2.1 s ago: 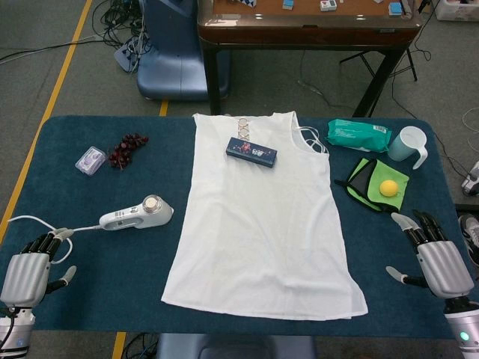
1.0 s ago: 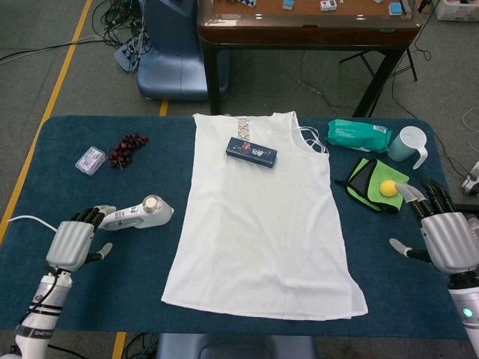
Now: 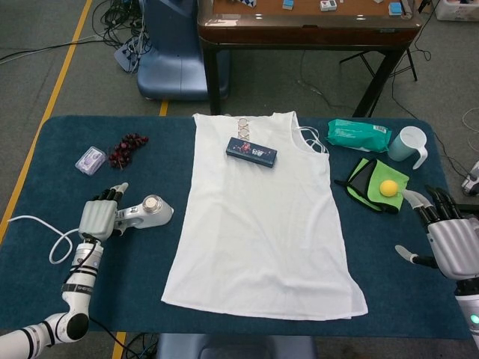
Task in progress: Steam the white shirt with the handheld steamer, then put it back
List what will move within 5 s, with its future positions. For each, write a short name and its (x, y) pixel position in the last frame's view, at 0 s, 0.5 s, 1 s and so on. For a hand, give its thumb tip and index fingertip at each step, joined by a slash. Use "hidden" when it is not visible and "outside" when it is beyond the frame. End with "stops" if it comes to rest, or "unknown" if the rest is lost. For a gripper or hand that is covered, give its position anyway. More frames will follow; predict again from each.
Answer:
white handheld steamer: (139, 215) (138, 212) (138, 212) (140, 212) (148, 212) (156, 213) (174, 217) (193, 222) (199, 222) (206, 229) (217, 235)
left robot hand: (123, 229)/(127, 184) (119, 223)/(121, 191) (121, 222)/(123, 199) (125, 222)/(126, 200) (139, 220)/(135, 200) (148, 221)/(144, 200) (165, 224)/(162, 202) (184, 228)/(182, 205) (191, 228)/(189, 206) (198, 234)/(197, 212) (210, 239)/(209, 217)
right robot hand: (396, 247)/(403, 191) (397, 248)/(404, 191) (398, 248)/(405, 191) (398, 250)/(404, 194) (388, 256)/(390, 201) (377, 263)/(375, 209) (341, 264)/(328, 229) (312, 272)/(291, 250) (302, 283)/(283, 260) (300, 299)/(283, 263) (300, 304)/(285, 264)

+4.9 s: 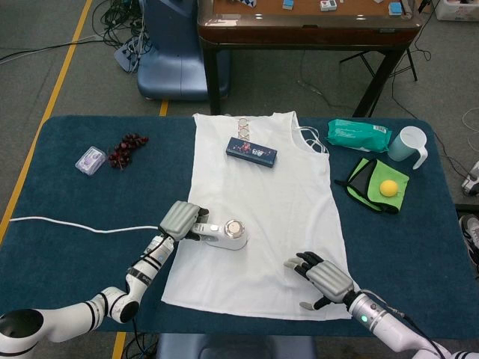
white handheld steamer: (216, 234) (225, 236) (212, 223) (202, 210) (210, 217) (224, 234) (223, 242) (206, 238) (184, 228) (151, 214) (125, 210)
left robot hand: (208, 239)/(207, 216) (216, 241)/(217, 219) (204, 227)/(203, 206) (196, 215)/(193, 194) (203, 222)/(201, 201) (217, 238)/(216, 216) (214, 246)/(216, 223) (196, 242)/(197, 220) (175, 234)/(175, 212) (143, 223)/(138, 200) (117, 219)/(110, 194)
right robot hand: (300, 304)/(284, 263) (302, 305)/(286, 265) (299, 305)/(284, 266) (300, 305)/(284, 265) (300, 307)/(284, 267) (303, 309)/(286, 268) (304, 311)/(288, 270) (304, 311)/(287, 270) (304, 310)/(287, 268) (305, 304)/(289, 260) (311, 289)/(298, 240)

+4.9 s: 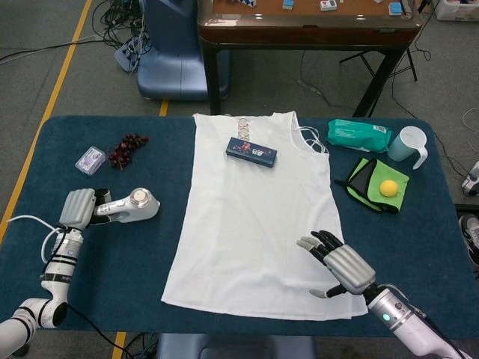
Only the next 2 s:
left robot hand: (117, 218)/(109, 196) (117, 222)/(111, 184) (121, 224)/(111, 180) (110, 231)/(99, 186) (82, 240)/(68, 192)
right robot hand: (310, 291)/(297, 242) (314, 283)/(304, 232) (318, 276)/(310, 224) (330, 266)/(326, 214) (363, 257)/(361, 205)

